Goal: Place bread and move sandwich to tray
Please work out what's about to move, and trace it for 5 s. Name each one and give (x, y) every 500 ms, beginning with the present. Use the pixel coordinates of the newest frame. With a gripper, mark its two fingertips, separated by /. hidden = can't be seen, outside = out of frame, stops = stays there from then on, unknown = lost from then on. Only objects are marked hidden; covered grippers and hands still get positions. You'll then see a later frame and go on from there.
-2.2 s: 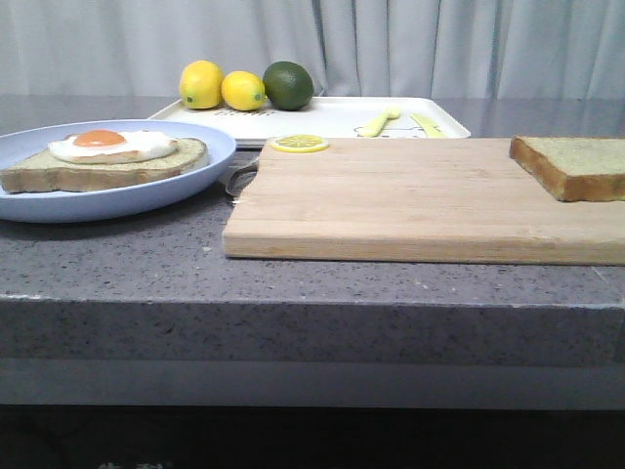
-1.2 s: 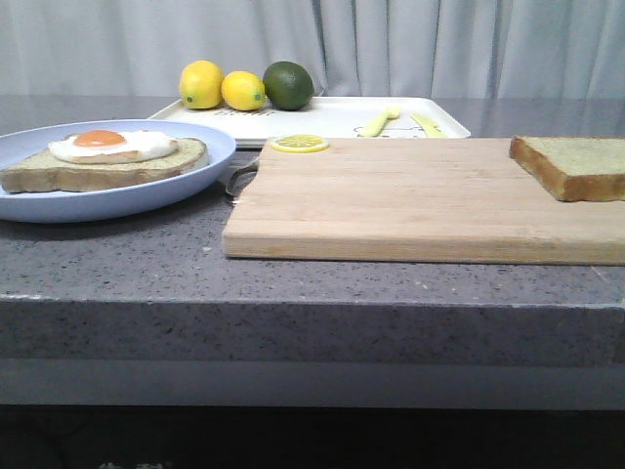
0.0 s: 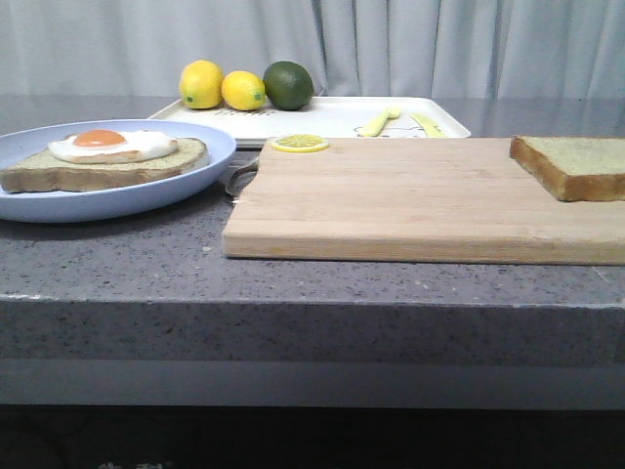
plain bread slice: (582, 167) (582, 167) (582, 167) (582, 167) (582, 167) (582, 167) (582, 167) (580, 163) (574, 154) (574, 78) (328, 40)

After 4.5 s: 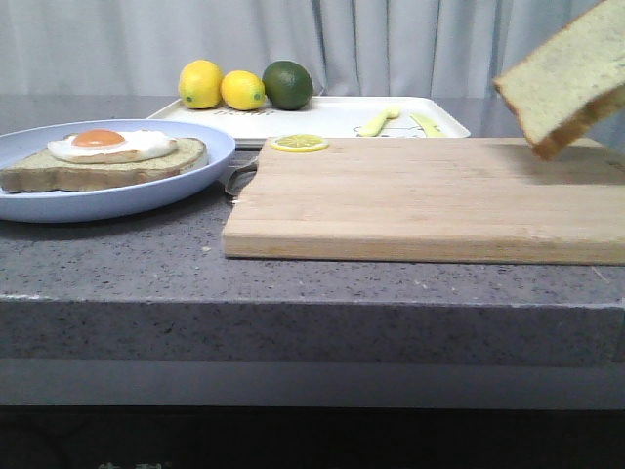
plain bread slice: (576, 78) (330, 40) (84, 2) (87, 48) (89, 94) (99, 119) (105, 125) stops
right gripper: outside outside outside outside (132, 62)/(151, 85) (138, 27)/(185, 85) outside outside outside outside outside

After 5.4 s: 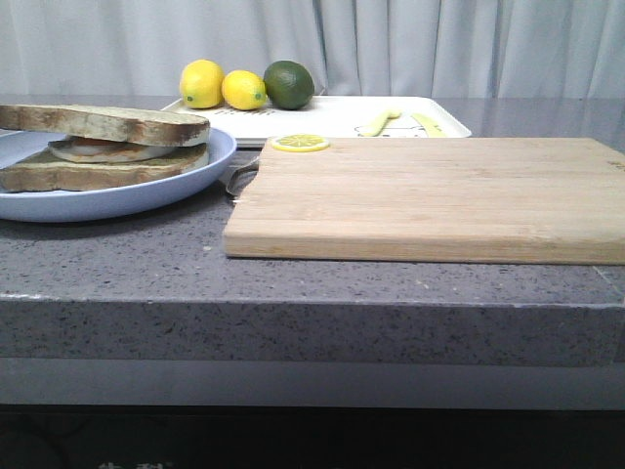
plain bread slice: (106, 125) (121, 108) (179, 35) (236, 30) (246, 57) (256, 84) stops
blue plate: (103, 173) (111, 158) (156, 82) (222, 70) (230, 93) (238, 115) stops
bread slice with fried egg: (107, 163) (118, 150) (173, 78) (233, 63) (239, 84) (246, 106) stops
left gripper: outside outside (70, 53)/(59, 71) (140, 62)/(129, 73) (142, 58)/(119, 74) (144, 55)/(109, 74) outside outside outside outside outside

